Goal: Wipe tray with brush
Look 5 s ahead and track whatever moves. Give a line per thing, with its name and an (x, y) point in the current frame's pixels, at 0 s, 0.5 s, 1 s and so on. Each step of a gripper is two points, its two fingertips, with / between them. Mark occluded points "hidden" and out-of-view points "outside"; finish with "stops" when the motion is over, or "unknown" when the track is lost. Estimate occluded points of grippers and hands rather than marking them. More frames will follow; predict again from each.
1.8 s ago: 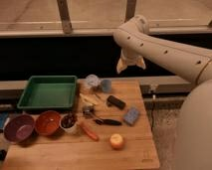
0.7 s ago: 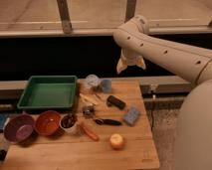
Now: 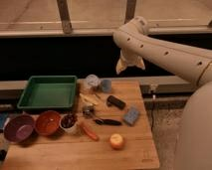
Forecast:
robot's right gripper: (119, 72)/(140, 68) (106, 79)/(127, 73) (88, 95)/(107, 83) (85, 99)/(104, 85) (84, 107)/(101, 94) (83, 112)/(101, 101) (83, 112)/(101, 101) (91, 113)/(108, 104) (90, 116)/(106, 106) (86, 111)/(103, 99) (85, 114)/(102, 102)

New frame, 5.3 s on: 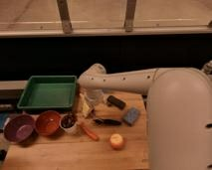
black-handled brush: (101, 118) (101, 118) (101, 118) (101, 118) (101, 118) (101, 118) (101, 118) (100, 118) (98, 112) (97, 110) (96, 107)
robot's right gripper: (85, 116)/(102, 104) (86, 117)/(102, 105) (91, 122)/(107, 111) (92, 126)/(107, 116) (96, 128)/(112, 118) (102, 128)/(117, 118) (107, 128)/(123, 119) (109, 126)/(116, 122) (106, 124)/(107, 123) (106, 122)/(107, 122) (100, 114)/(101, 113)

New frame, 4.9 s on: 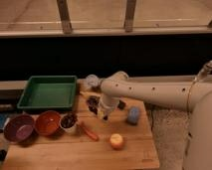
black-handled brush: (97, 108) (95, 103) (94, 100) (94, 98) (97, 95) (97, 90) (93, 82) (81, 74) (65, 72) (57, 82) (56, 88)
pale yellow banana: (89, 96) (90, 95) (91, 95) (95, 93) (98, 95) (101, 95) (100, 97) stops
robot's right gripper: (102, 116)/(103, 115) (97, 106)/(99, 105) (99, 99)/(100, 98) (99, 98)/(100, 97) (98, 91)/(99, 90) (95, 82)/(96, 81) (88, 73)/(89, 72) (75, 65)/(76, 64) (59, 61)/(60, 60) (50, 72)/(51, 71) (49, 77)/(50, 77)

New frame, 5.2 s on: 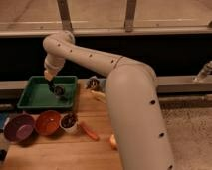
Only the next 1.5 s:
black-handled brush: (56, 88) (53, 86) (51, 84) (49, 83)
robot's right gripper: (49, 77)/(50, 77) (49, 78)/(50, 77) (50, 76)/(50, 75) (42, 74)/(43, 73)

